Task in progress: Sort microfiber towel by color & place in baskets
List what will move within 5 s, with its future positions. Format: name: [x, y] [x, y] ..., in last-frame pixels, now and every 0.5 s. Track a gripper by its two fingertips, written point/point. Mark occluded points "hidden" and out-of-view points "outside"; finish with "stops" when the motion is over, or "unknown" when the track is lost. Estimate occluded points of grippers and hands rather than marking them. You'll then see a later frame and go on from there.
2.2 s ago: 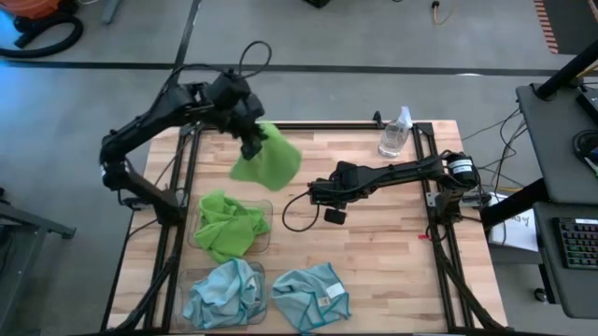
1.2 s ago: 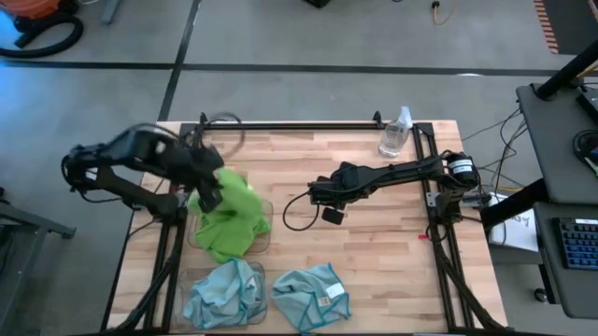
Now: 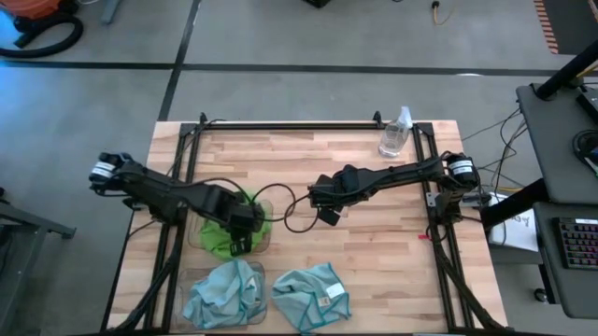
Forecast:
robot's left gripper: [246, 230]/[247, 232] [248, 226]/[249, 231] [237, 220]/[239, 228] [230, 236]/[231, 245] [227, 239]/[229, 248] [224, 240]/[225, 249] [220, 239]/[221, 248] stops
robot's right gripper: [333, 198]/[336, 192] [333, 199]/[336, 193] [332, 210]/[335, 204] [326, 256]/[328, 249] [334, 289]/[337, 282] [328, 301]/[331, 294] [323, 297]/[326, 291] [311, 296]/[313, 289] [303, 291]/[305, 284] [304, 287]/[305, 279] [303, 288]/[305, 276]

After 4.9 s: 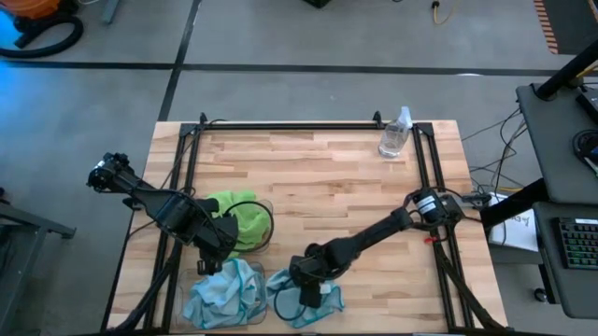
robot's right gripper: [303, 288]/[305, 277] [304, 282]/[305, 281] [301, 283]/[301, 283] [283, 290]/[283, 290] [263, 292]/[263, 292] [278, 285]/[278, 284] [293, 300]/[294, 296] [294, 301]/[297, 289] [291, 307]/[295, 295] [292, 310]/[295, 298] [296, 311]/[298, 303]

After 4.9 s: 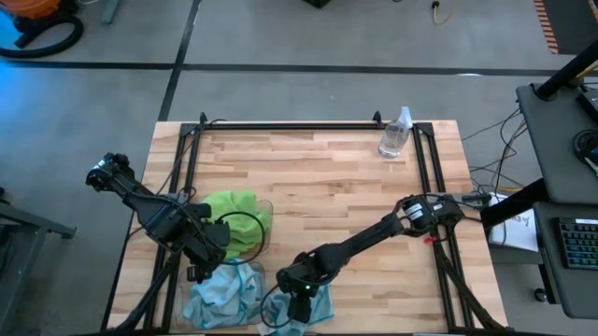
blue microfiber towel: [298, 306] [298, 307] [276, 301] [254, 295] [233, 288] stops
robot's left gripper: [210, 243]/[210, 252] [210, 243]/[210, 252] [209, 242]/[209, 252] [209, 242]/[209, 251] [208, 241]/[208, 250] [206, 237]/[207, 246] [207, 237]/[207, 246] [207, 237]/[207, 246] [207, 237]/[207, 246] [206, 239]/[204, 249] [199, 232]/[197, 242]
robot's right gripper: [295, 311]/[297, 301] [295, 308]/[295, 308] [271, 317]/[271, 316] [242, 294]/[242, 294] [226, 281]/[226, 281] [232, 291]/[232, 291] [233, 291]/[233, 291] [235, 296]/[234, 290] [252, 288]/[251, 278] [302, 270]/[301, 263] [308, 269]/[306, 262]

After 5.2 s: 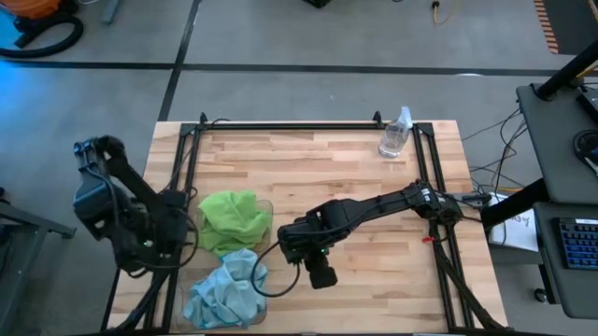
robot's left gripper: [195, 232]/[193, 242] [193, 228]/[192, 238] [191, 261]/[185, 269] [191, 276]/[183, 283] [198, 272]/[191, 279] [201, 273]/[195, 281] [216, 267]/[212, 276] [203, 272]/[196, 280] [191, 273]/[182, 280] [183, 274]/[174, 280] [184, 272]/[175, 277]
robot's right gripper: [308, 268]/[306, 261] [307, 260]/[305, 254] [306, 252]/[304, 246] [316, 250]/[316, 244] [338, 243]/[337, 237] [351, 234]/[352, 230] [351, 235]/[352, 230] [353, 232]/[353, 227] [363, 233]/[362, 228] [366, 234]/[364, 229] [367, 235]/[365, 230]

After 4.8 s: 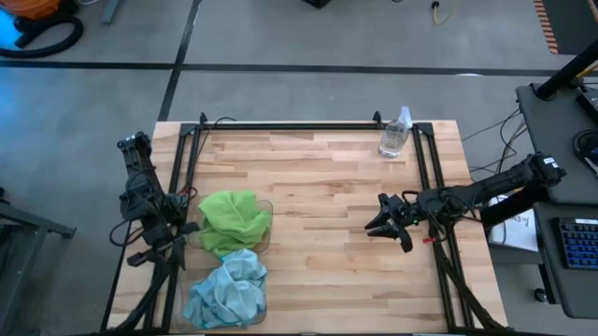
robot's right gripper: [367, 234]/[364, 229] [367, 236]/[365, 231] [368, 236]/[366, 232] [367, 236]/[366, 232] [372, 230]/[370, 226] [370, 189]/[369, 186] [390, 149]/[390, 147] [403, 137]/[403, 136] [401, 138]/[402, 136] [394, 146]/[397, 143] [391, 148]/[394, 145]

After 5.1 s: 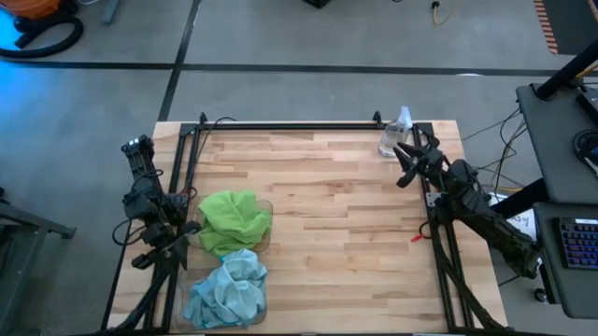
robot's left gripper: [184, 271]/[175, 277] [185, 271]/[176, 277] [191, 272]/[183, 278] [195, 270]/[187, 277] [228, 233]/[224, 241] [243, 197]/[243, 204] [240, 179]/[241, 186] [232, 169]/[234, 176] [221, 148]/[224, 152] [216, 143]/[220, 146] [217, 144]/[221, 146]

